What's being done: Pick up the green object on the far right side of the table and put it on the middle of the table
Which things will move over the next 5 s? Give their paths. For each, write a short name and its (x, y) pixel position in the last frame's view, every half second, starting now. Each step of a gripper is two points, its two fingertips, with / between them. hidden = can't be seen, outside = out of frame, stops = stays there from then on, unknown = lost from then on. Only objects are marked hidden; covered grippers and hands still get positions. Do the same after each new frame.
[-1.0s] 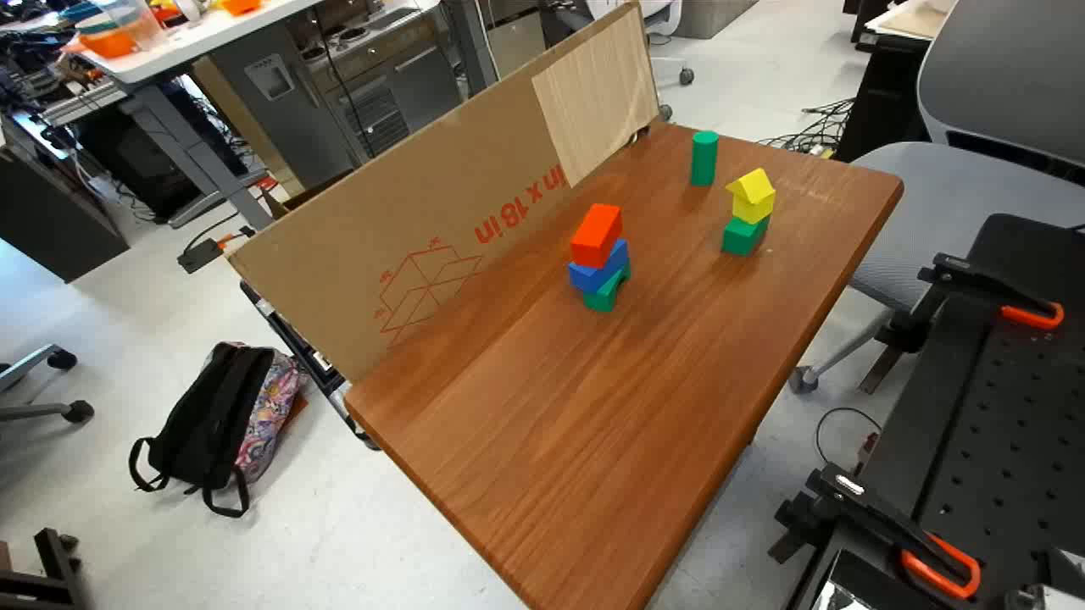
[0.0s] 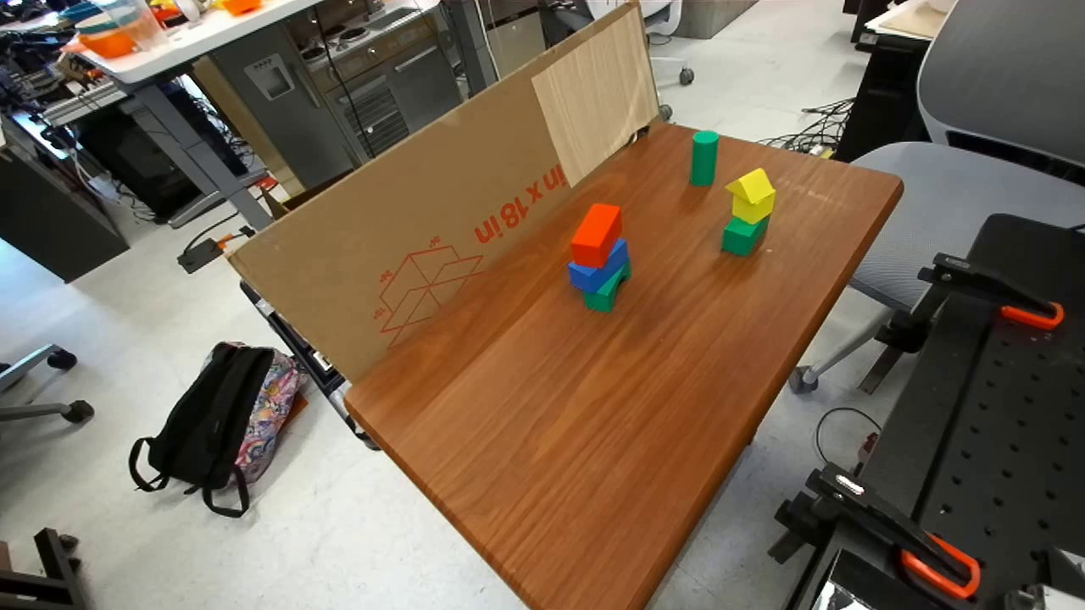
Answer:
green cylinder block: (704, 158) (704, 158) (704, 158) (704, 158) (704, 158) (704, 158) (704, 158) (701, 154) (688, 138) (674, 122) (665, 132)
gripper: outside outside/(876, 12) (793, 88)/(732, 142) (750, 117)/(686, 157) (781, 101)/(715, 140) (758, 118)/(694, 150) (742, 113)/(678, 144) (733, 140)/(672, 169) (711, 153)/(674, 170) (695, 136)/(673, 146) (663, 117)/(639, 129)

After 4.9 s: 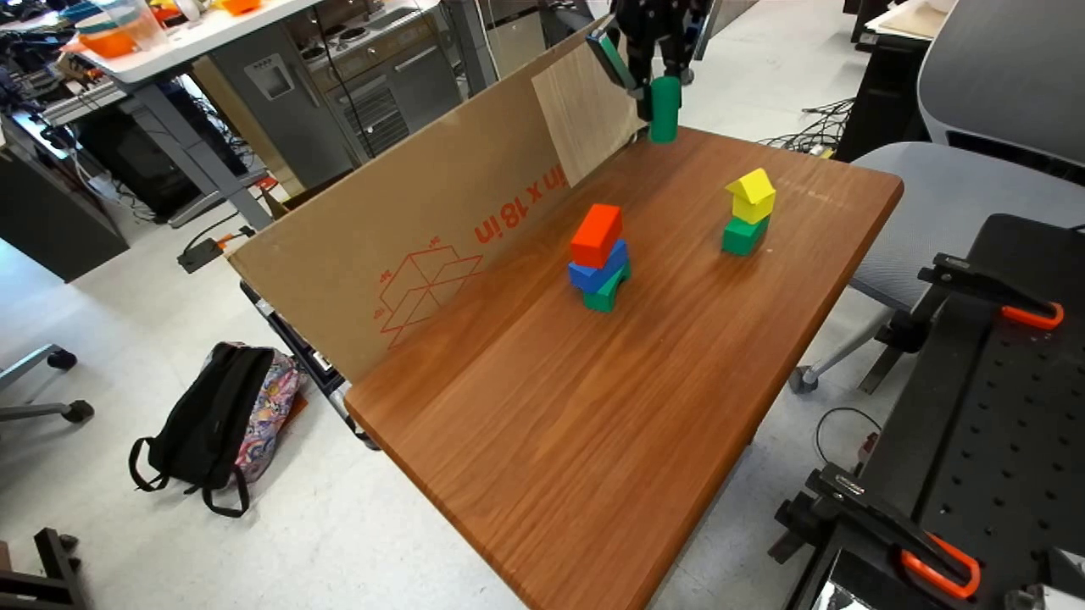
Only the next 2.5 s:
green cylinder block: (665, 110) (666, 191) (667, 273) (676, 317) (682, 327) (683, 327)
gripper: (673, 108)/(648, 119) (656, 203)/(633, 220) (665, 286)/(647, 309) (673, 310)/(663, 337) (677, 310)/(667, 347) (657, 218)/(621, 282)

